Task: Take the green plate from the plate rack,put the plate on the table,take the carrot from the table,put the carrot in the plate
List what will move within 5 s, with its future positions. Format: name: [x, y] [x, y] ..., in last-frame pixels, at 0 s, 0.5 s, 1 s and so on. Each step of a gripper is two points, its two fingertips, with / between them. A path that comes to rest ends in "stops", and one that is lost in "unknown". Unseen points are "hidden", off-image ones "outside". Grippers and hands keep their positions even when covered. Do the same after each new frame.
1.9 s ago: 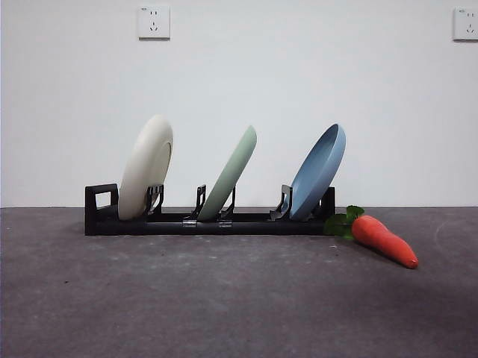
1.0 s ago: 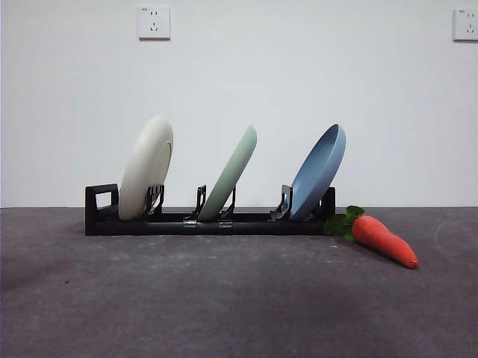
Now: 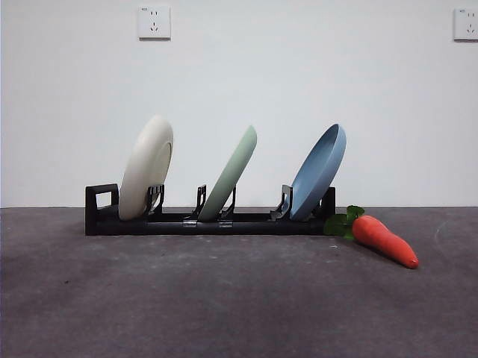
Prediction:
green plate: [228, 173] [228, 173] [228, 173] [228, 173] [227, 166] [206, 88] [189, 61] [228, 223] [235, 259] stops
left gripper: outside outside [221, 118]/[265, 109] [228, 161]/[264, 159] [244, 152]/[248, 150] [222, 54]/[227, 54] [207, 38]/[213, 43] [225, 221]/[228, 231] [234, 254]/[239, 266] [258, 100]/[295, 101] outside
right gripper: outside outside outside outside outside outside outside outside outside [391, 89]/[451, 123] [355, 178]/[413, 190]

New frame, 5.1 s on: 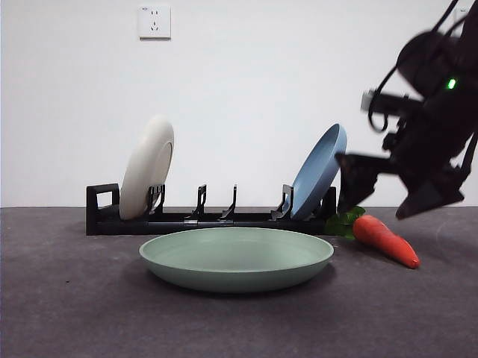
orange carrot with green leaves: [374, 237] [379, 235] [305, 156] [227, 243] stops
right gripper: [340, 215]/[397, 218] [363, 243]/[392, 235] [290, 167]/[321, 161] [212, 254]/[251, 247] [241, 184]/[302, 197] [392, 10]/[462, 64] outside outside outside outside outside

